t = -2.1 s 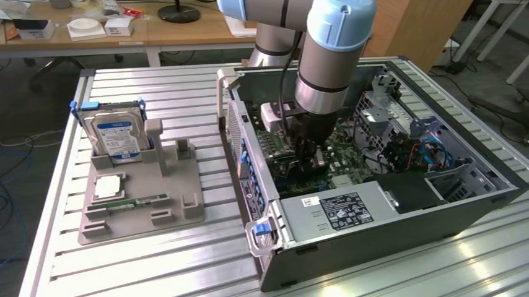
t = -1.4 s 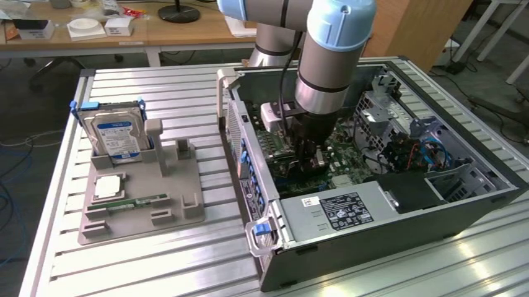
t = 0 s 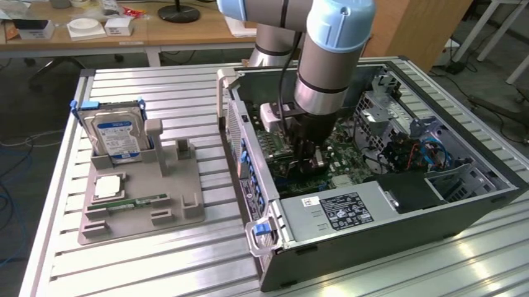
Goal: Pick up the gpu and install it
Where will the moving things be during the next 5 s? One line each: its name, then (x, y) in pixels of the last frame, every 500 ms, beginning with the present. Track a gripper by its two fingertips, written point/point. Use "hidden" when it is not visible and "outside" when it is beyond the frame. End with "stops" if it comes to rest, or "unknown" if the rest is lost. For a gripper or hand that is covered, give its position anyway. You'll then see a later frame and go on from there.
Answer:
gripper: (297, 165)/(301, 174) (298, 163)/(302, 171) (300, 159)/(303, 167) (301, 155)/(305, 164) (302, 151)/(307, 160) (304, 152)/(306, 155) (305, 153)/(305, 153) (301, 154)/(301, 154) (297, 155)/(297, 155) (289, 156)/(289, 156) (281, 156)/(281, 156)

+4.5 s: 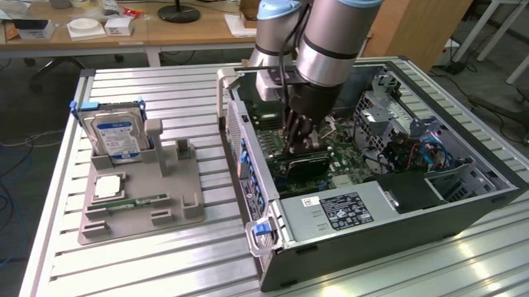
gripper: (289, 156)/(289, 156) (281, 156)/(281, 156) (273, 156)/(273, 156) (267, 154)/(267, 154) (264, 153)/(264, 153) (264, 153)/(264, 153) (263, 154)/(263, 154) (266, 153)/(266, 153) (268, 153)/(268, 153) (271, 153)/(271, 153) (275, 153)/(275, 153)

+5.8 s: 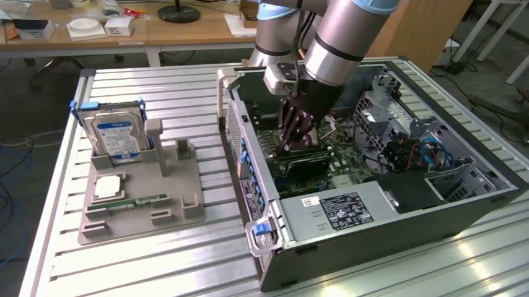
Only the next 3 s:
gripper: (282, 154)/(282, 154) (282, 154)/(282, 154) (282, 154)/(282, 154) (282, 154)/(282, 154) (286, 154)/(286, 154) (293, 153)/(293, 153) (300, 152)/(300, 152)

